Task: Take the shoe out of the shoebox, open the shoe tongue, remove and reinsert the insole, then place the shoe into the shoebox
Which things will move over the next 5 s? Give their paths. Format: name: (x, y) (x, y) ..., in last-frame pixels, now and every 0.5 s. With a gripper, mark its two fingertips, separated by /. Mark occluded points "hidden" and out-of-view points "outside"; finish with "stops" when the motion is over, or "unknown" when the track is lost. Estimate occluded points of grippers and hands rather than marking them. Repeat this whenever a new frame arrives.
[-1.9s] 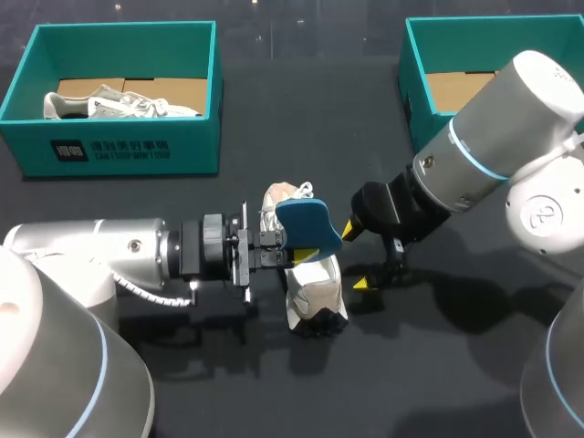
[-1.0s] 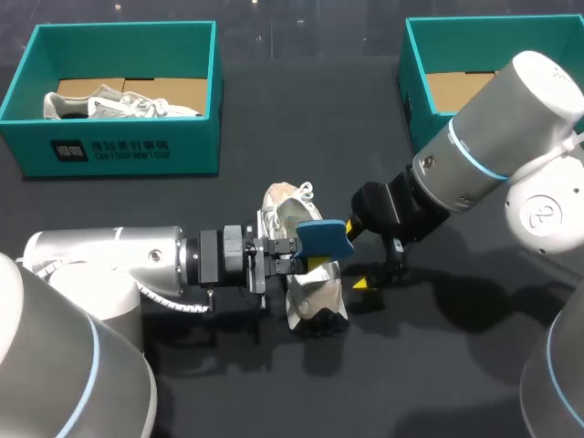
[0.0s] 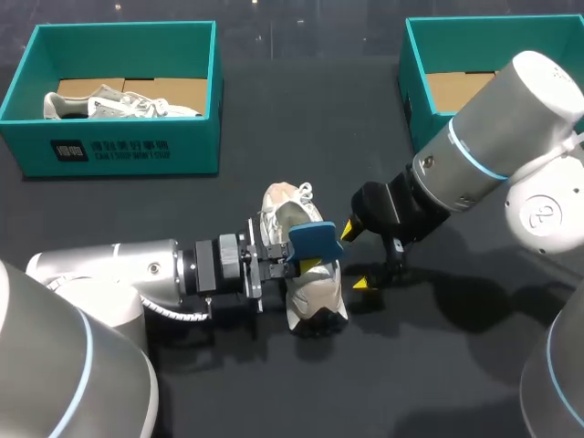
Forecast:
robot's left gripper: (321, 256)/(322, 259) (313, 260)/(313, 263) (313, 257)/(313, 260) (317, 246)/(321, 265) (326, 258)/(326, 263) (315, 258)/(316, 261) (322, 248)/(325, 266) (324, 263)/(324, 266) (319, 257)/(320, 260) (323, 252)/(326, 275) (315, 266)/(316, 269)

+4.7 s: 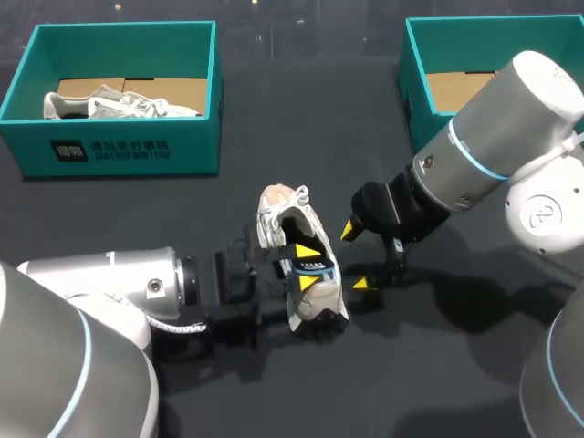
robot's left gripper: (318, 258)/(320, 275) (313, 262)/(313, 265) (321, 249)/(323, 267) (316, 268)/(316, 271) (324, 257)/(325, 268) (313, 252)/(314, 268) (305, 255)/(303, 275) (276, 248)/(269, 268) (239, 242)/(239, 243) (248, 248)/(248, 248) (266, 254)/(266, 254)
robot's right gripper: (357, 288)/(346, 245) (357, 288)/(346, 245) (357, 288)/(346, 245) (357, 288)/(346, 245) (357, 288)/(346, 245) (357, 288)/(346, 245) (389, 273)/(379, 230) (418, 269)/(409, 224) stops

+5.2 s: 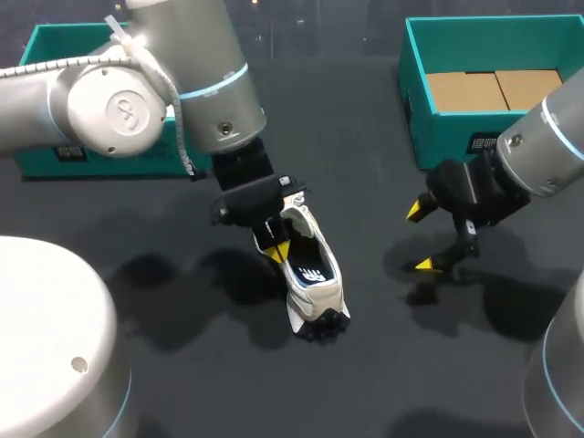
robot's left gripper: (283, 260)/(282, 260) (305, 277)/(305, 277) (313, 284)/(313, 284) (302, 295)/(302, 295) (320, 286)/(320, 286) (298, 290)/(298, 290) (321, 292)/(321, 292) (312, 300)/(312, 300) (318, 278)/(318, 278) (310, 263)/(303, 266) (328, 256)/(291, 270)
robot's right gripper: (420, 269)/(412, 225) (445, 271)/(438, 226) stops

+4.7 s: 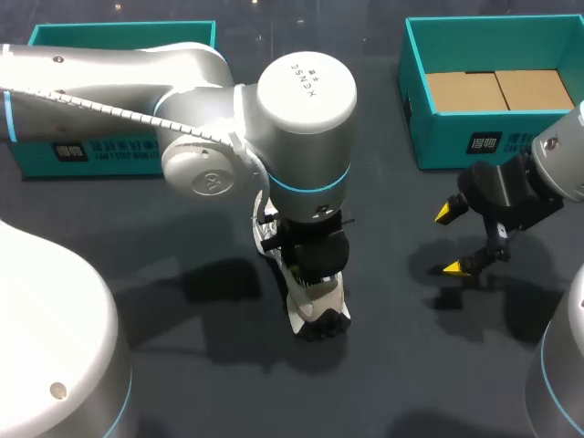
robot's left gripper: (318, 258)/(298, 266) (331, 253)/(286, 271) (328, 239)/(283, 257) (322, 231)/(278, 248) (309, 209)/(279, 222) (302, 222)/(287, 227) (308, 238)/(298, 242) (306, 253)/(294, 257) (317, 223)/(291, 241) (313, 216)/(274, 253) (310, 229)/(291, 275)

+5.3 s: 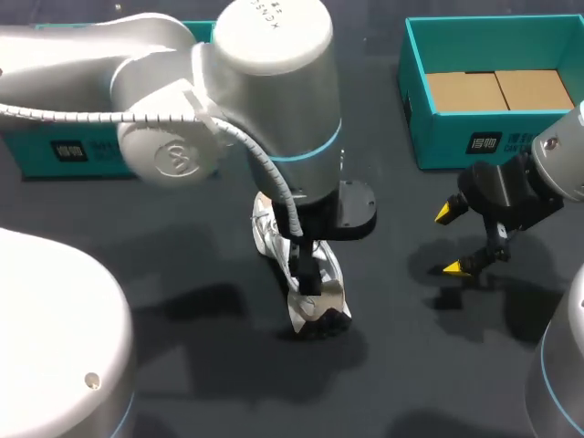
white and beige sneaker: (301, 262) (301, 262) (301, 262) (301, 262) (301, 260) (298, 243) (294, 201) (285, 163) (269, 130) (206, 77) (157, 55)
robot's left gripper: (317, 243)/(314, 293) (319, 265)/(337, 314) (325, 277)/(345, 322) (321, 289)/(340, 331) (321, 301)/(335, 332) (326, 315)/(330, 323) (316, 277)/(317, 287) (286, 223)/(285, 233) (274, 199)/(273, 209) (198, 135)/(198, 144) (141, 102)/(139, 110)

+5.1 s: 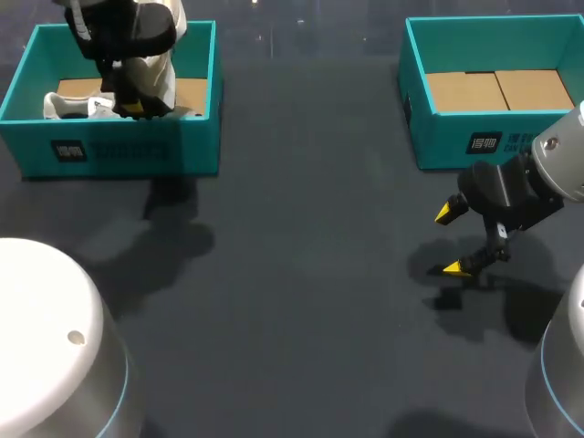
white and beige sneaker: (148, 52) (70, 16) (47, 0) (44, 0) (53, 0) (75, 3) (89, 11) (96, 21) (104, 33) (113, 45) (122, 57)
blue and black insole: hidden hidden hidden hidden hidden hidden hidden hidden (104, 44) (109, 51) (118, 63)
robot's left gripper: (139, 103)/(138, 111) (58, 61)/(57, 68) (35, 35)/(33, 41) (20, 19)/(17, 25) (12, 19)/(4, 23) (5, 21)/outside (14, 16)/(4, 16) (20, 24)/(11, 24) (33, 33)/(24, 32) (46, 50)/(37, 49) (58, 64)/(49, 63)

